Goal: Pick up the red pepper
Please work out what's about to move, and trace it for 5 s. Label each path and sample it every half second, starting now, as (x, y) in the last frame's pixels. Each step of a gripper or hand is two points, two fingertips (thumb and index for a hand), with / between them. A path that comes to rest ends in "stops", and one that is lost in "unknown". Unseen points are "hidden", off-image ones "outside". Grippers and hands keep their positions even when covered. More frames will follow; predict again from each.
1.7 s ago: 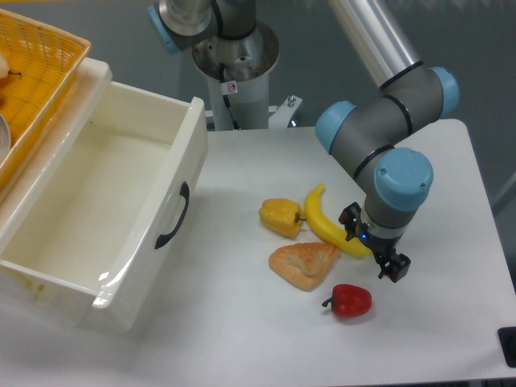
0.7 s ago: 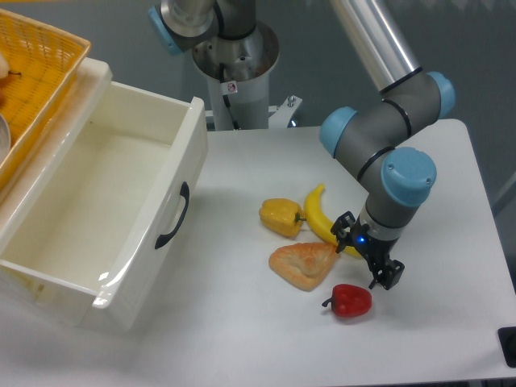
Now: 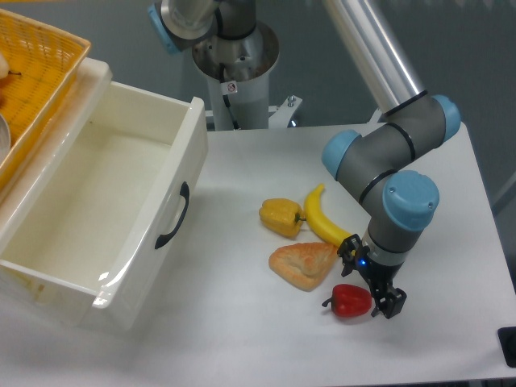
red pepper: (351, 301) (351, 301) (351, 301) (350, 302) (350, 303) (352, 297) (352, 279) (362, 281) (403, 301) (455, 329) (496, 360)
gripper: (376, 314)/(348, 277) (369, 315)/(345, 277) (369, 317)/(346, 279) (362, 320)/(341, 283) (355, 316)/(342, 292) (361, 310)/(348, 293) (364, 282)/(349, 265) (373, 263)/(357, 245) (369, 259)/(354, 242) (401, 253)/(366, 221) (430, 246)/(394, 215)

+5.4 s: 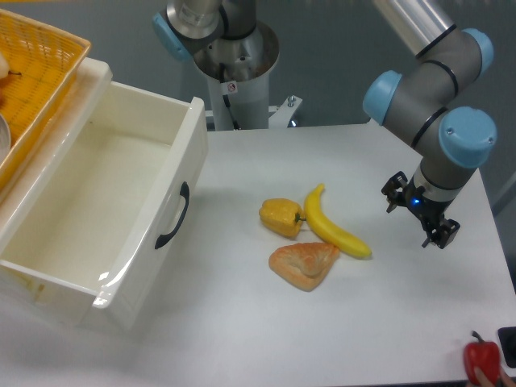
red pepper: (482, 362) (428, 316) (415, 299) (415, 299) (415, 299) (415, 299) (415, 299) (415, 299) (414, 299) (413, 293) (400, 257)
human hand: (476, 371)/(500, 370) (447, 368)/(456, 355) outside outside outside outside outside outside outside outside outside
gripper: (423, 242)/(391, 211) (422, 243)/(388, 213) (419, 258)/(380, 231) (455, 305)/(418, 270) (446, 312)/(413, 276) (438, 310)/(406, 274) (434, 311)/(404, 277) (432, 313)/(402, 279) (426, 313)/(400, 283) (416, 299)/(413, 296) (404, 261)/(404, 261)

